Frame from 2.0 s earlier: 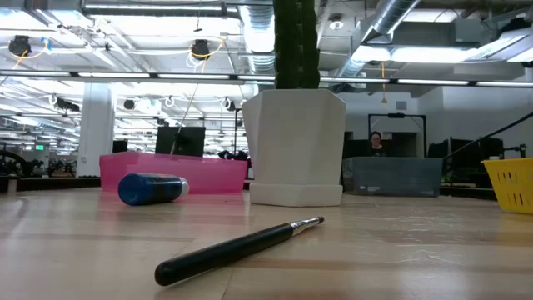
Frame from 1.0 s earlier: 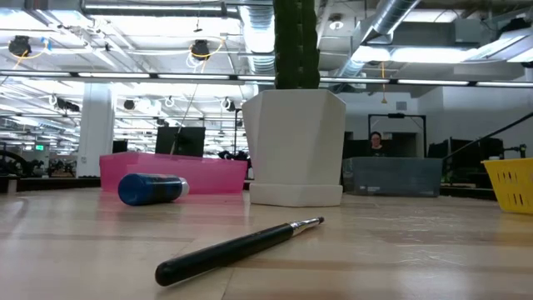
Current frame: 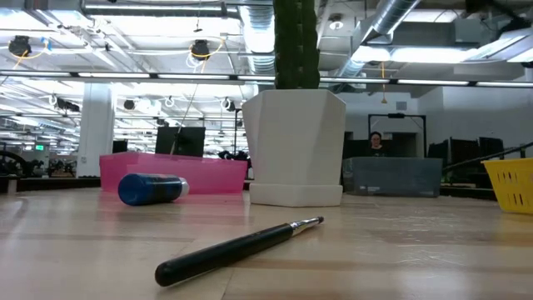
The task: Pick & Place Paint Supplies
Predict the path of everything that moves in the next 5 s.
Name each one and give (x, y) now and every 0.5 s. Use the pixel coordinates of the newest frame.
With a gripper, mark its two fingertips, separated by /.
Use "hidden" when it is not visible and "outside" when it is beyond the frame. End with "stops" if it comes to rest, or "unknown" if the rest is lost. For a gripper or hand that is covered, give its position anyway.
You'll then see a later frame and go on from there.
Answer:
thin black paintbrush: hidden (421, 63) (413, 79) (396, 100) (389, 120) (387, 135) (386, 145) (388, 149) stops
robot's left gripper: outside outside outside (175, 3)/outside stops
robot's right gripper: outside (402, 46)/(402, 46) (384, 79)/(384, 79) (381, 107)/(380, 107) (371, 125)/(371, 125) (371, 141)/(371, 140) (369, 151)/(369, 150) (376, 151)/(376, 151) stops

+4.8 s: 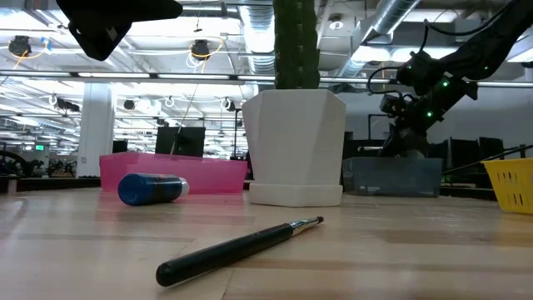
robot's left gripper: (177, 7)/outside (177, 7)/outside (177, 7)/outside (176, 8)/outside (176, 8)/outside (176, 8)/outside (176, 9)/outside (186, 15)/outside (216, 26)/(213, 10) outside outside
robot's right gripper: (379, 153)/(379, 152) (377, 152)/(377, 152) (377, 152)/(377, 152) (376, 151)/(375, 150) (373, 148)/(373, 147) (371, 146)/(372, 143) (371, 144)/(372, 140) (363, 114)/(367, 115) (359, 95)/(358, 105) (385, 67)/(375, 87) outside

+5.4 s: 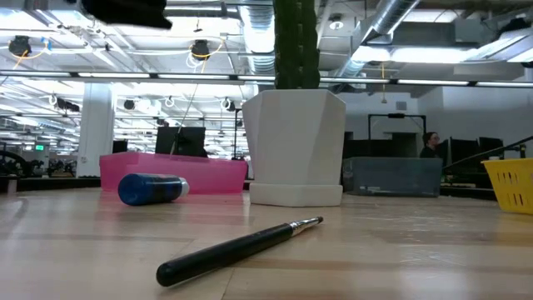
robot's left gripper: (171, 20)/(165, 1) (170, 93)/(173, 89) (181, 142)/(199, 146) (182, 166)/(206, 172) (173, 186)/(196, 190) (175, 196)/(183, 204) (173, 196)/(157, 202) (129, 210)/(102, 222) (104, 206)/(76, 212) (119, 188)/(107, 189) (119, 189)/(109, 188)

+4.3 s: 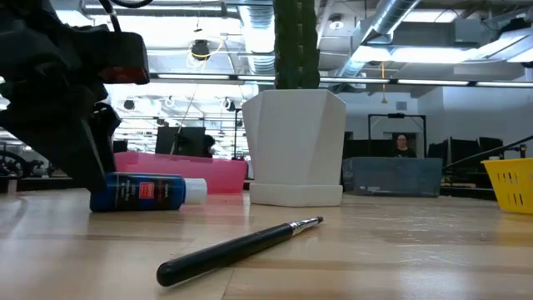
blue paint bottle with white cap: (147, 193) (148, 193) (150, 193) (173, 168) (213, 109) hidden hidden hidden hidden hidden hidden
robot's left gripper: (117, 190)/(103, 192) (120, 187)/(108, 187) (114, 205)/(105, 208) (117, 204)/(108, 207) (170, 152)/(154, 144) outside outside outside outside outside outside

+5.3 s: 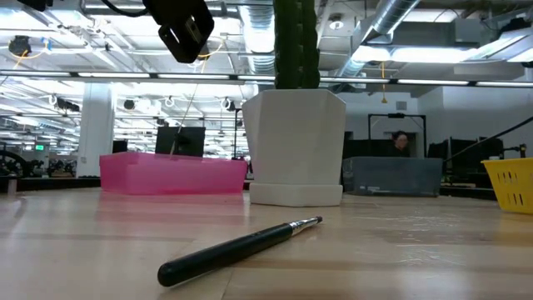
blue paint bottle with white cap: hidden hidden hidden hidden (479, 51) (518, 57) (488, 34) (498, 74) (519, 109) (531, 128) hidden
robot's left gripper: outside outside outside (210, 38)/outside (207, 40)/outside outside outside outside stops
robot's right gripper: outside outside outside outside (519, 14)/(492, 22) outside (495, 9)/(487, 21) (499, 51)/(491, 60) outside/(524, 94) outside/(531, 113) outside

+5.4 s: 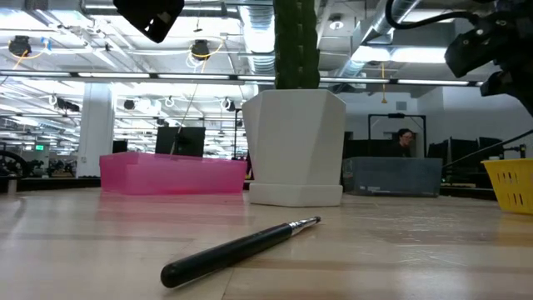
black paintbrush with silver ferrule: (237, 249) (237, 249) (237, 249) (237, 249) (237, 249) (237, 249) (237, 249) (237, 249) (221, 241) (209, 239) (200, 228)
robot's right gripper: outside outside (516, 108)/(492, 115) outside/(404, 7) outside (399, 63)/(359, 80) (356, 176)/(332, 172) (333, 202)/(316, 198) (333, 232)/(315, 225) (339, 236)/(326, 231) (360, 245)/(358, 245)

